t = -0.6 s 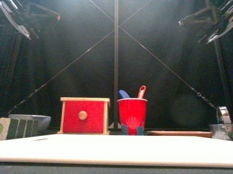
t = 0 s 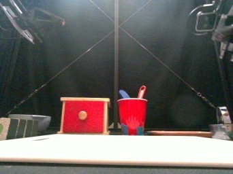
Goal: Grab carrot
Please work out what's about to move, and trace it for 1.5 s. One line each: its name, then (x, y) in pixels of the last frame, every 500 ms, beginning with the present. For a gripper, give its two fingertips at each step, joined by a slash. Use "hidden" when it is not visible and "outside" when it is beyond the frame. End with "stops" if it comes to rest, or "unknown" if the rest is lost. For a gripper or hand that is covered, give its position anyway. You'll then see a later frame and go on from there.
left gripper: (63, 24)/(64, 22) (63, 28)/(64, 25) (63, 31)/(64, 29) (62, 35)/(63, 33)

